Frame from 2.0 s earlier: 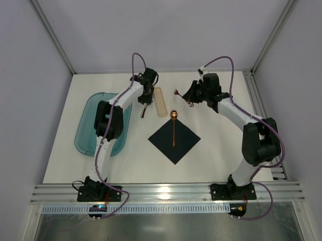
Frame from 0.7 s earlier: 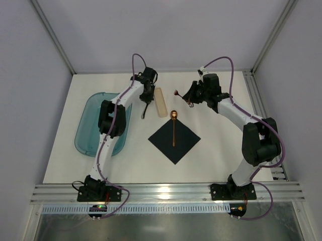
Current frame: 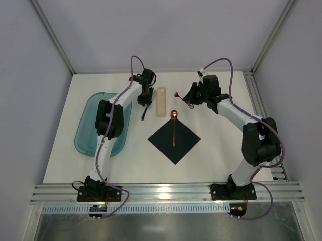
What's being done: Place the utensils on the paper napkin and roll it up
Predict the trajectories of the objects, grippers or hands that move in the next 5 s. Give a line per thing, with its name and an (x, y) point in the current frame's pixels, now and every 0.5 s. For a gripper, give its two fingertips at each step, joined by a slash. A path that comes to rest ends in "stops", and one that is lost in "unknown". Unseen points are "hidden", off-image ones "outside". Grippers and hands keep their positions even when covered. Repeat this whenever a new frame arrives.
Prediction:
silver knife: (148, 105) (148, 106) (148, 106) (148, 107) (147, 109) (145, 112) (145, 114) (145, 116) (149, 118) stops
iridescent fork: (184, 100) (184, 100) (184, 100) (184, 100) (184, 100) (184, 100) (183, 101) (182, 102) (183, 104) (177, 104) (173, 103)
robot's left gripper: (145, 106)/(148, 107) (147, 108)/(150, 108) (148, 108)/(150, 109) (149, 109)/(150, 109) (147, 111)/(148, 112) (145, 115)/(146, 115) (144, 117)/(145, 117) (145, 117)/(147, 117) (147, 118)/(147, 118) (147, 117)/(149, 117) (146, 110)/(149, 110)
robot's right gripper: (184, 100)/(184, 100) (184, 100)/(184, 100) (184, 100)/(184, 100) (184, 99)/(184, 99) (184, 99)/(184, 99) (184, 100)/(184, 100) (182, 100)/(182, 100) (182, 102)/(182, 102) (183, 104)/(183, 104) (178, 104)/(178, 104) (168, 103)/(168, 103)

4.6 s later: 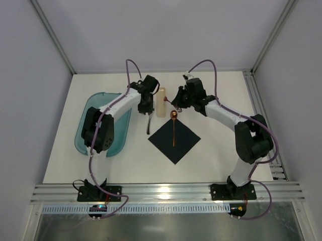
iridescent fork: (173, 104) (173, 103) (173, 102) (179, 121) (178, 128) (177, 130) (173, 131) (171, 130) stops
robot's left gripper: (146, 114)/(149, 114) (146, 111)/(150, 110) (149, 110)/(153, 109) (156, 115)/(160, 114) (154, 119)/(158, 118) (153, 120)/(157, 119) (150, 116)/(155, 116) (146, 116)/(152, 117) (149, 117)/(151, 117) (149, 118)/(150, 118) (147, 121)/(148, 122)
robot's right gripper: (173, 104)/(173, 104) (167, 103)/(167, 103) (171, 101)/(171, 101) (179, 121)/(179, 121) (178, 127)/(178, 127) (175, 131)/(175, 131) (174, 129)/(175, 129) (178, 119)/(179, 119) (180, 123)/(181, 123) stops

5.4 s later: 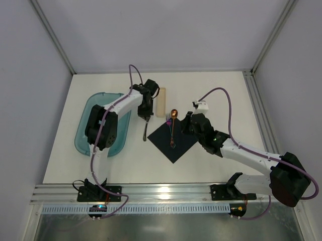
robot's left gripper: (147, 120)/(147, 120) (146, 122)/(149, 122) (146, 124)/(149, 124) (147, 124)/(148, 124) (147, 125)/(149, 125) (147, 124)/(149, 124) (146, 126)/(148, 126) (146, 126)/(148, 126) (147, 127)/(148, 127) (147, 126)/(148, 126) (147, 128)/(151, 128)
robot's right gripper: (181, 122)/(181, 122) (180, 123)/(180, 123) (180, 122)/(181, 122) (181, 122)/(182, 122) (181, 122)/(182, 122) (182, 123)/(183, 123) (172, 123)/(174, 123) (159, 116)/(161, 117) (154, 119)/(157, 121) (151, 118)/(154, 119) (154, 115)/(157, 117)

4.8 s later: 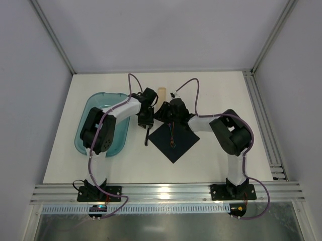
silver knife: (149, 129) (148, 129) (148, 129) (150, 130) (151, 130) (151, 130) (151, 130) (147, 131) (145, 132) (144, 134) (144, 136)
robot's left gripper: (146, 128)/(151, 128) (147, 129)/(149, 129) (148, 129)/(148, 129) (148, 129)/(148, 129) (147, 128)/(150, 128) (151, 123)/(155, 124) (148, 126)/(153, 126) (142, 128)/(147, 129) (142, 130)/(146, 130) (144, 132)/(145, 132) (143, 134)/(145, 134)
robot's right gripper: (153, 117)/(156, 118) (154, 116)/(158, 117) (152, 117)/(156, 118) (151, 117)/(155, 119) (153, 118)/(157, 120) (159, 114)/(163, 115) (163, 115)/(167, 117) (163, 116)/(166, 117) (162, 118)/(165, 119) (153, 119)/(157, 120) (149, 121)/(154, 123)

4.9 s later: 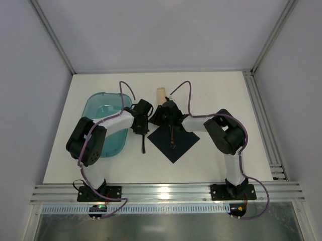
silver knife: (144, 136) (144, 136) (144, 136) (144, 136) (146, 135) (152, 132) (161, 129) (164, 130) (166, 131) stops
robot's left gripper: (143, 134)/(145, 134) (144, 134)/(145, 134) (144, 133)/(145, 133) (144, 134)/(145, 134) (145, 132)/(146, 132) (147, 113)/(154, 112) (150, 112)/(157, 112) (158, 125)/(163, 125) (159, 132)/(163, 132) (156, 137)/(160, 137) (156, 137)/(160, 137)
robot's right gripper: (149, 121)/(154, 123) (146, 121)/(151, 122) (144, 121)/(149, 123) (143, 123)/(146, 124) (146, 126)/(146, 126) (157, 112)/(157, 112) (169, 120)/(169, 120) (174, 120)/(174, 120) (173, 120)/(173, 120) (174, 121)/(175, 122) (171, 121)/(174, 122)

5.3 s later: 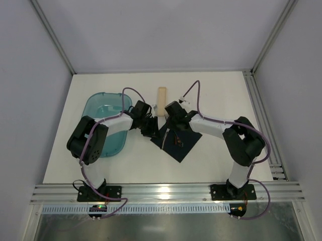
robot's right gripper: (166, 126)/(170, 128) (168, 129)/(172, 130) (168, 129)/(170, 130) (170, 126)/(170, 126) (169, 124)/(169, 124) (168, 125)/(169, 125) (166, 126)/(169, 126) (163, 136)/(164, 136) (164, 137)/(164, 137) (167, 134)/(167, 134) (168, 132)/(168, 132)

